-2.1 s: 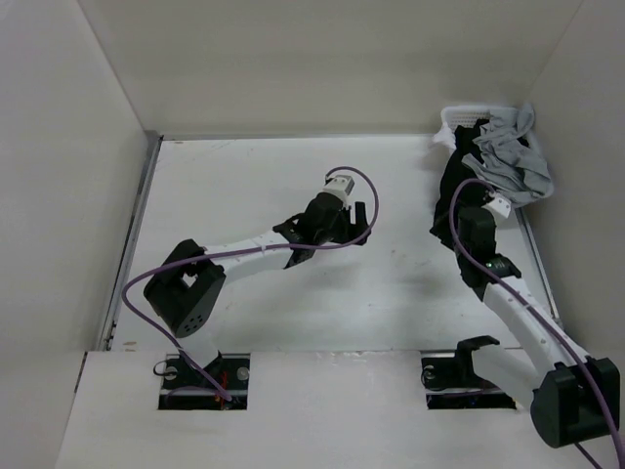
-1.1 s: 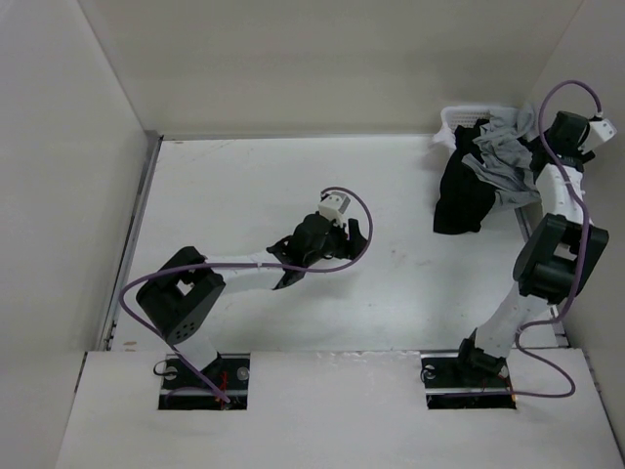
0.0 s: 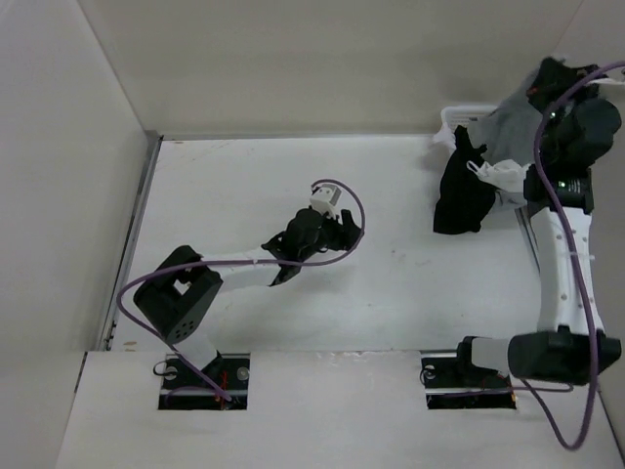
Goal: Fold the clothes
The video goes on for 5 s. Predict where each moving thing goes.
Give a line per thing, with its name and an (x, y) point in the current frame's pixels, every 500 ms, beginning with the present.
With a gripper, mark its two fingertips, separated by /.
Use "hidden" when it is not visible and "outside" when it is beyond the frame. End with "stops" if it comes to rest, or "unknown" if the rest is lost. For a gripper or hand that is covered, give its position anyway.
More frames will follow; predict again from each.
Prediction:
gray tank top: (514, 122) (362, 207) (302, 233) (302, 233) (302, 233) (295, 227) (283, 223) (296, 227) (308, 238) (307, 239) (280, 255)
robot's left gripper: (344, 226)/(362, 231) (264, 200)/(280, 193) (250, 216)/(265, 207) (235, 243)/(249, 232) (247, 224)/(254, 218) (250, 195)/(252, 193) (274, 161)/(277, 160) (282, 131)/(286, 131) (307, 97)/(313, 97) (273, 107)/(278, 107) (151, 58)/(156, 56)
robot's right gripper: (549, 58)/(549, 58) (348, 137)/(348, 137) (343, 143)/(355, 146) (275, 292)/(285, 289) (274, 283)/(279, 284) (288, 242)/(288, 242) (273, 267)/(288, 261) (277, 279)/(295, 270) (295, 299)/(315, 284) (301, 305)/(301, 305) (347, 282)/(347, 282)

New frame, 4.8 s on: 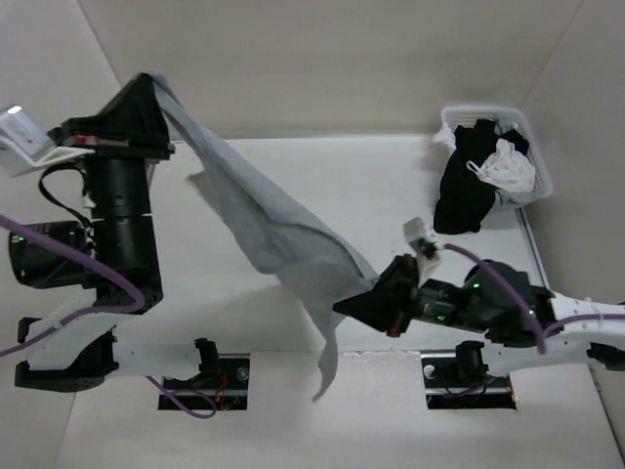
gray tank top: (275, 233) (291, 254) (307, 240) (323, 227) (327, 223) (327, 223) (326, 224) (326, 223) (325, 220) (332, 199) (360, 212)
robot's left gripper: (144, 75)/(148, 73) (296, 92)/(301, 92) (275, 114)/(295, 113) (272, 228)/(277, 227) (253, 291)/(262, 286) (254, 291)/(258, 289) (249, 271)/(251, 270) (252, 275)/(255, 274) (252, 264)/(255, 262) (193, 138)/(196, 137) (200, 64)/(204, 61)
robot's right gripper: (331, 303)/(331, 303) (333, 242)/(333, 242) (348, 170)/(358, 174) (369, 225)/(375, 226) (366, 257)/(373, 258) (369, 261)/(381, 263) (394, 271)/(403, 275) (386, 285)/(390, 286) (389, 279)/(389, 279) (461, 141)/(461, 141) (443, 70)/(443, 70)

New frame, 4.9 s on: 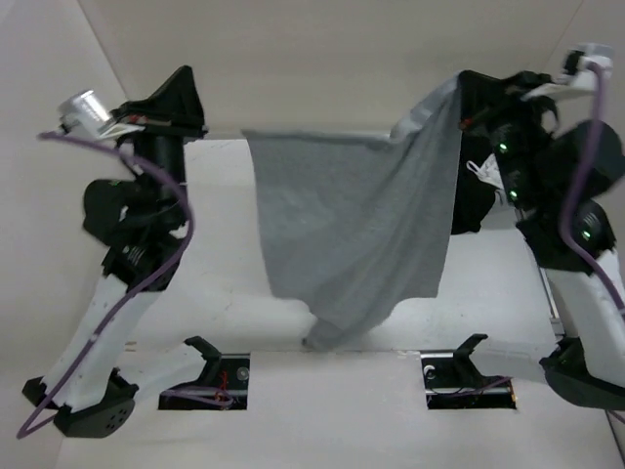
gray tank top: (353, 215) (422, 186) (388, 211) (355, 236) (334, 251) (334, 251) (334, 251) (332, 247) (309, 227) (310, 227) (312, 208)
robot's left gripper: (185, 66)/(189, 64) (271, 130)/(275, 128) (288, 189)/(296, 183) (237, 202)/(245, 195) (277, 269)/(288, 265) (277, 246)/(287, 241) (288, 236)/(292, 234) (279, 221)/(281, 220) (233, 187)/(235, 186) (162, 116)/(163, 115) (222, 110)/(224, 108)
robot's right gripper: (461, 68)/(461, 68) (389, 92)/(389, 92) (373, 27)/(373, 27) (343, 204)/(343, 204) (368, 280)/(368, 280) (364, 281)/(364, 281) (362, 281)/(362, 281) (363, 274)/(363, 274) (379, 217)/(379, 217) (428, 122)/(428, 122) (369, 88)/(369, 88)

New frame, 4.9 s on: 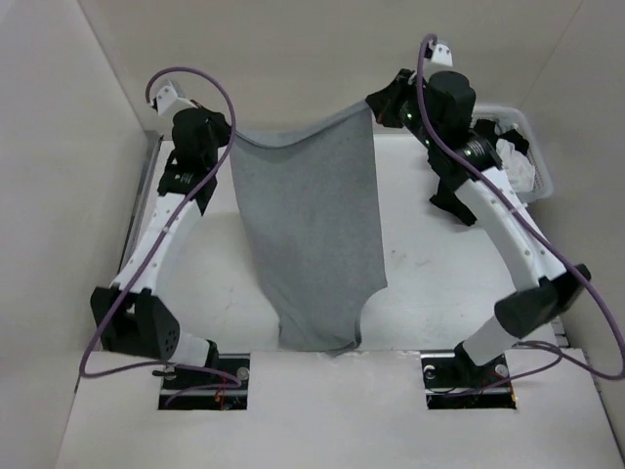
gray tank top: (312, 227) (311, 113) (306, 177) (302, 238) (304, 207) (306, 189) (306, 190) (306, 190) (306, 190) (308, 190) (313, 193)
robot's left gripper: (219, 114)/(221, 112) (188, 51)/(190, 49) (223, 207)/(226, 206) (223, 260)/(224, 258) (234, 164)/(236, 162) (239, 145)/(248, 137) (234, 232)/(241, 224) (239, 227)/(242, 221) (241, 224)/(242, 222) (241, 223)/(242, 221) (230, 204)/(231, 202)
robot's right gripper: (369, 95)/(369, 95) (396, 37)/(396, 37) (360, 242)/(360, 242) (358, 298)/(358, 298) (357, 172)/(357, 172) (357, 143)/(366, 148) (356, 203)/(356, 203) (363, 235)/(368, 238) (362, 229)/(365, 231) (366, 224)/(366, 224) (374, 220)/(374, 220)

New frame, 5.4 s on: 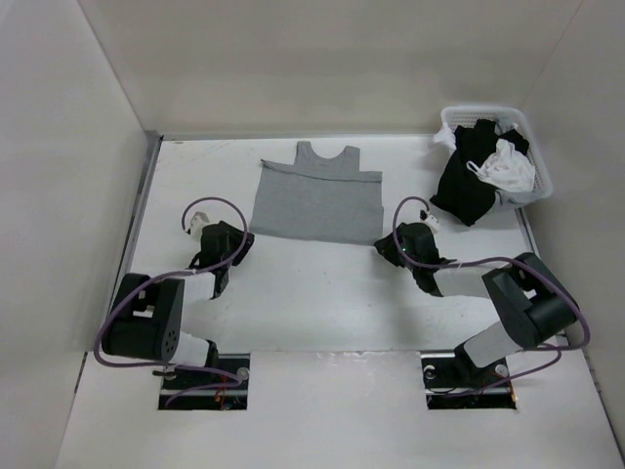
gray tank top: (319, 198) (319, 198) (319, 198) (319, 198) (316, 205) (308, 227) (304, 248) (310, 227) (311, 228) (310, 240) (310, 240)
robot's left gripper: (244, 244)/(251, 235) (251, 230)/(254, 226) (252, 227)/(253, 225) (254, 230)/(255, 228) (252, 224)/(253, 222) (197, 167)/(199, 166) (223, 182)/(224, 181) (240, 177)/(241, 175) (237, 212)/(238, 210) (237, 253)/(239, 250) (238, 251)/(242, 246)
robot's right gripper: (376, 243)/(380, 246) (376, 246)/(382, 251) (376, 245)/(385, 252) (377, 241)/(380, 243) (382, 240)/(382, 240) (421, 191)/(421, 191) (390, 196)/(390, 196) (372, 168)/(372, 168) (378, 217)/(378, 217) (379, 248)/(379, 248) (366, 234)/(374, 239)

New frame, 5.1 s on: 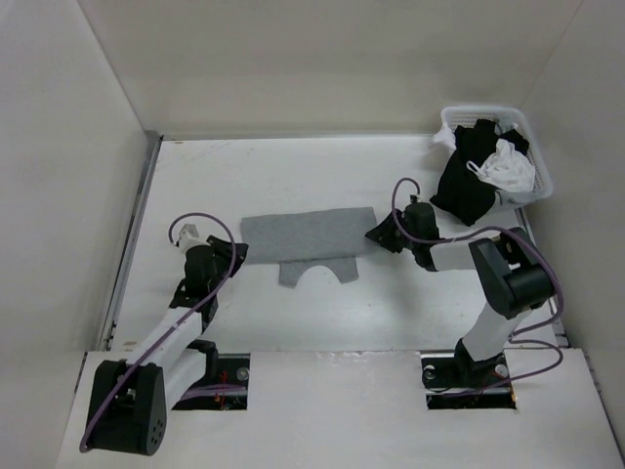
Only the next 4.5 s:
gray tank top: (310, 240) (328, 243) (322, 240) (313, 240) stops
robot's left gripper: (240, 249)/(245, 244) (271, 239)/(275, 235) (265, 231)/(270, 226) (255, 230)/(260, 224) (288, 233)/(294, 228) (290, 233)/(296, 228) (289, 232)/(295, 227) (282, 229)/(289, 224) (275, 226)/(288, 218) (276, 228)/(290, 222)
robot's right gripper: (366, 235)/(370, 238) (390, 219)/(390, 219) (308, 211)/(309, 211) (305, 236)/(308, 236) (333, 247)/(342, 248) (331, 239)/(338, 241) (332, 242)/(332, 242) (304, 279)/(311, 277) (338, 247)/(338, 247) (374, 243)/(387, 246)

